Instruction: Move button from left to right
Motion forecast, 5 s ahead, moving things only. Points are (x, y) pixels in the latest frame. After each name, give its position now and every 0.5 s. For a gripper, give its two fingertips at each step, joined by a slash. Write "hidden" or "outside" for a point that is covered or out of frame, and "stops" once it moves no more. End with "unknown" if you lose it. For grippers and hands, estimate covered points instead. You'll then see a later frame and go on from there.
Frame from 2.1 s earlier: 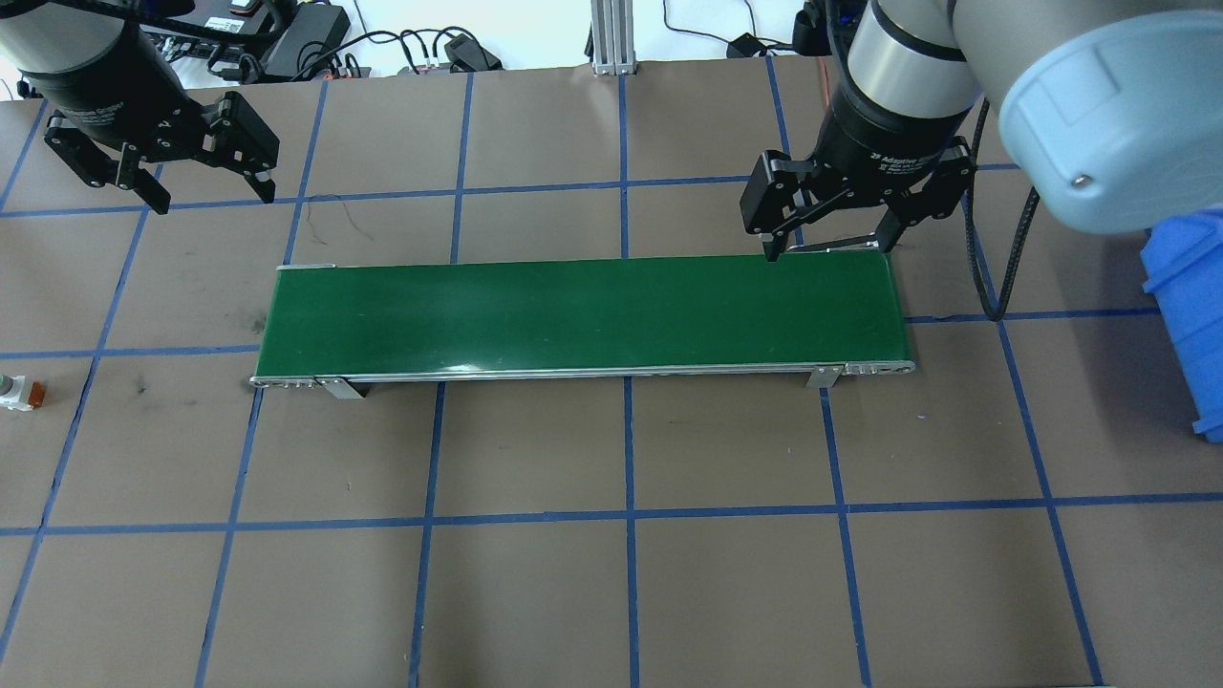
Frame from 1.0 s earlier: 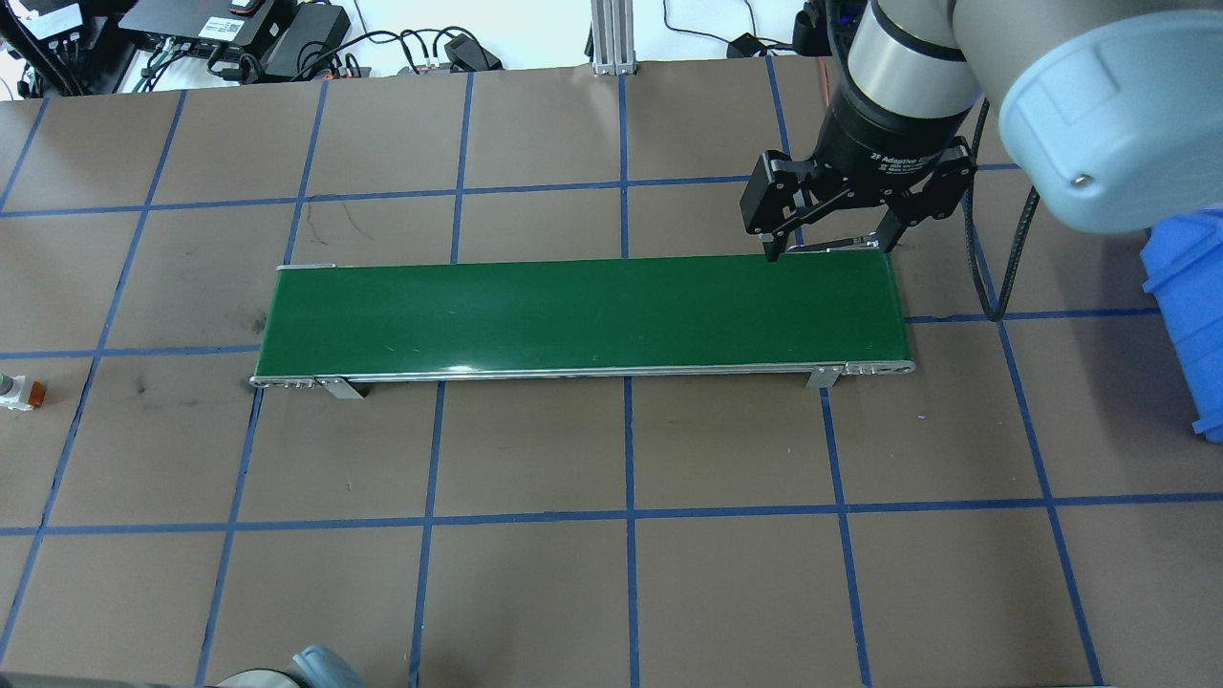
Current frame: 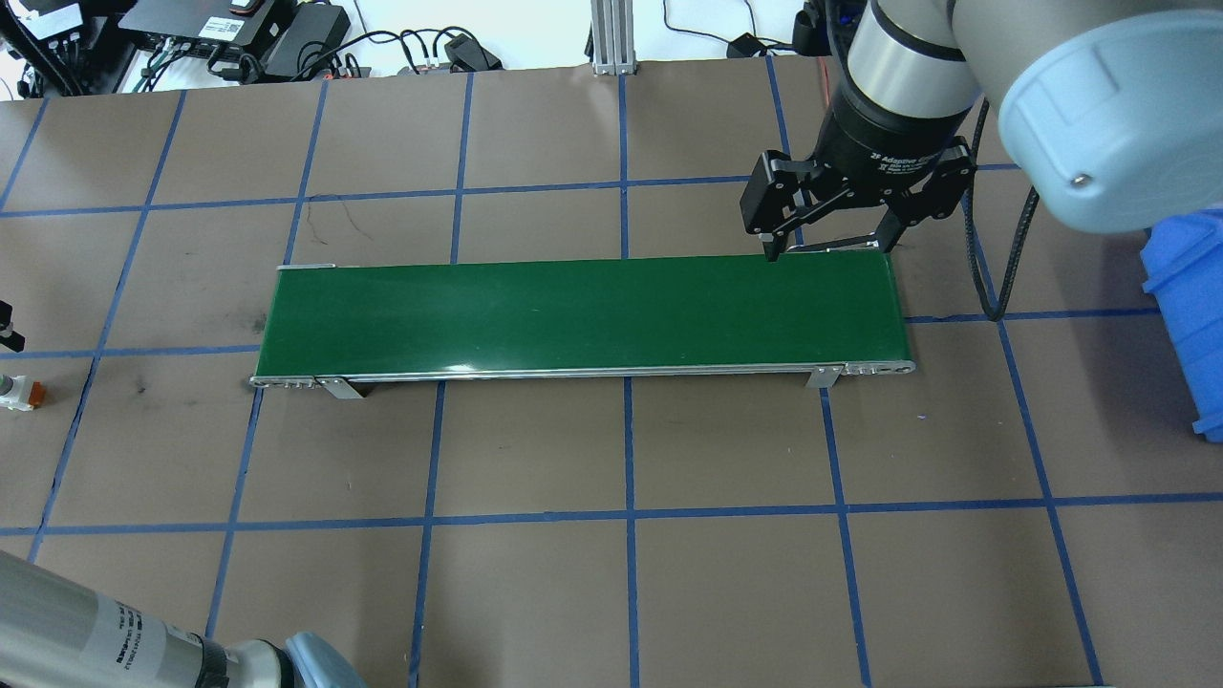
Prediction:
green push button with white and orange body: (17, 394) (17, 394) (17, 394) (17, 394) (14, 393) (14, 365) (45, 278) (179, 243) (252, 277) (290, 301) (327, 304)
robot's left gripper: outside/(17, 345) outside/(27, 365) outside/(33, 377) outside/(33, 392) (17, 396)/(17, 396) outside (17, 286)/(17, 286) (197, 235)/(197, 235) (261, 280)/(261, 280) (246, 306)/(309, 297) (248, 284)/(318, 277)

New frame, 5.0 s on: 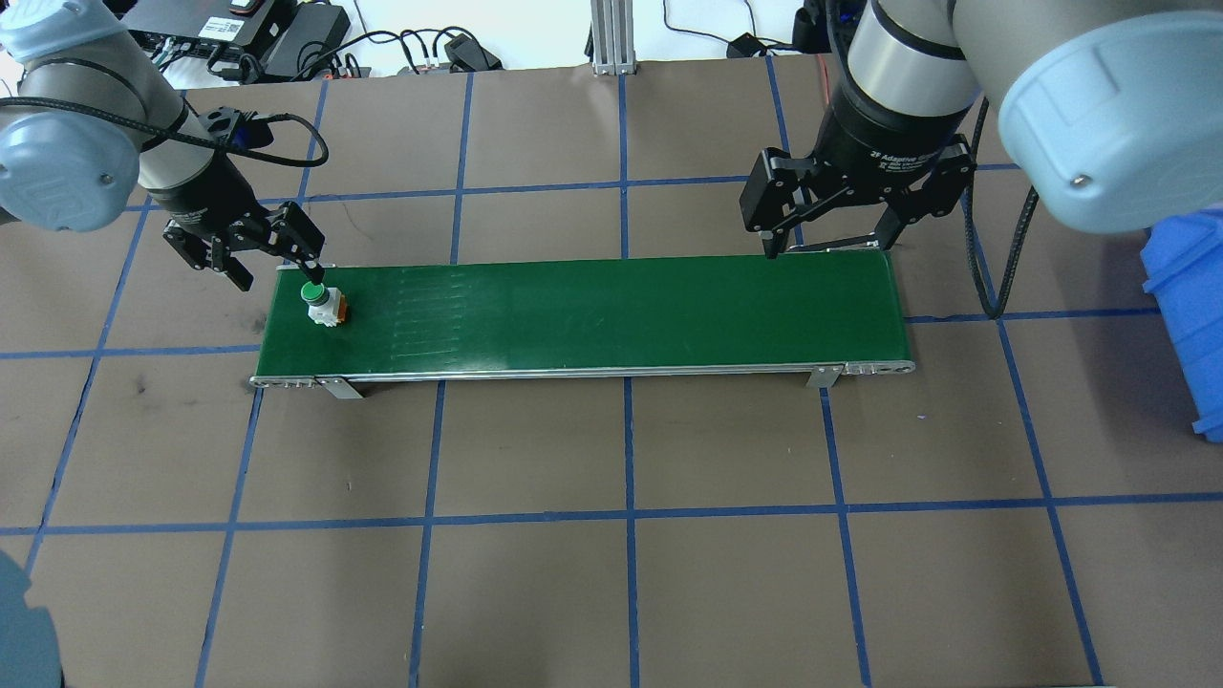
green push button with white and orange body: (325, 304) (360, 302) (398, 302) (438, 300) (477, 299) (515, 298) (556, 296) (602, 294) (641, 294) (682, 292) (729, 292)
robot's left gripper: (250, 285)/(319, 278) (197, 283)/(279, 277) (148, 293)/(240, 291) (135, 295)/(229, 293) (132, 294)/(226, 292) (138, 287)/(232, 286) (142, 281)/(236, 279) (136, 279)/(231, 278) (134, 273)/(230, 274) stops
robot's right gripper: (772, 249)/(877, 242) (771, 249)/(877, 242) (770, 247)/(875, 240) (756, 212)/(855, 207) (746, 205)/(833, 203) (737, 240)/(816, 244) (709, 246)/(787, 260) (669, 255)/(746, 273) (650, 258)/(726, 276) (661, 258)/(737, 268) (695, 270)/(758, 273)

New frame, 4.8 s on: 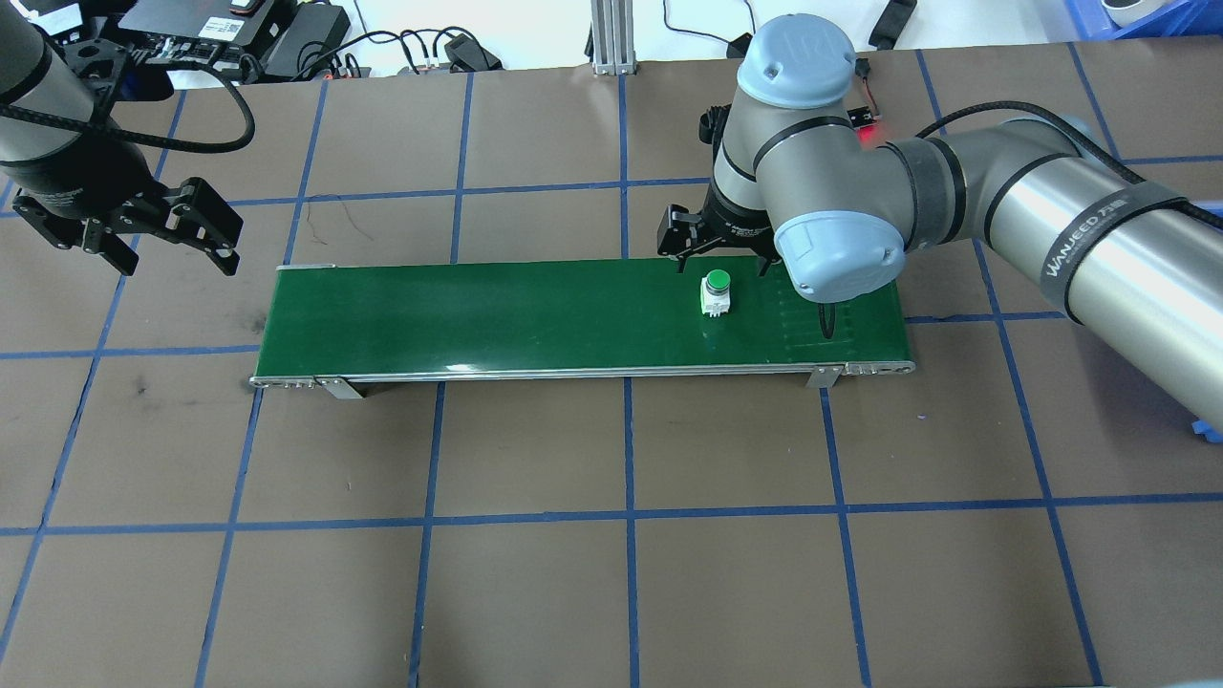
green push button with white and orange body: (715, 292) (759, 290) (810, 284) (933, 241) (1127, 201) hidden hidden hidden hidden hidden hidden
robot's left gripper: (137, 268)/(231, 268) (137, 264)/(231, 264) (135, 263)/(230, 262) (113, 266)/(212, 269) (65, 276)/(173, 286) (50, 266)/(163, 279) (73, 259)/(185, 271) (112, 258)/(219, 268) (157, 258)/(261, 271) (149, 256)/(260, 271) (168, 257)/(278, 275)
robot's right gripper: (680, 265)/(755, 269) (740, 281)/(779, 281) (796, 295)/(807, 295) (897, 238)/(908, 238) (1117, 203)/(1127, 199) outside outside outside outside outside (1104, 190)/(1208, 170)

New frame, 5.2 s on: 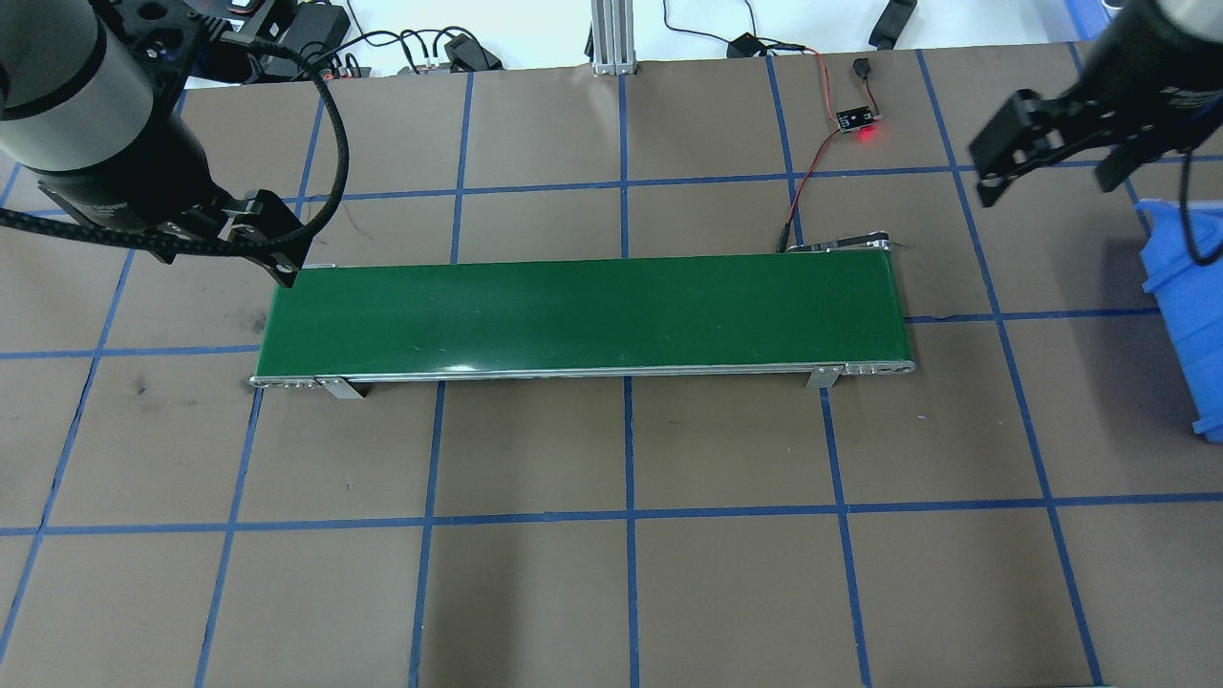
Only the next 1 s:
robot's left gripper: (178, 255)/(288, 276) (229, 263)/(340, 295) (269, 265)/(380, 300)
robot's right gripper: (994, 196)/(1106, 182) (816, 233)/(930, 235) (809, 237)/(922, 238)

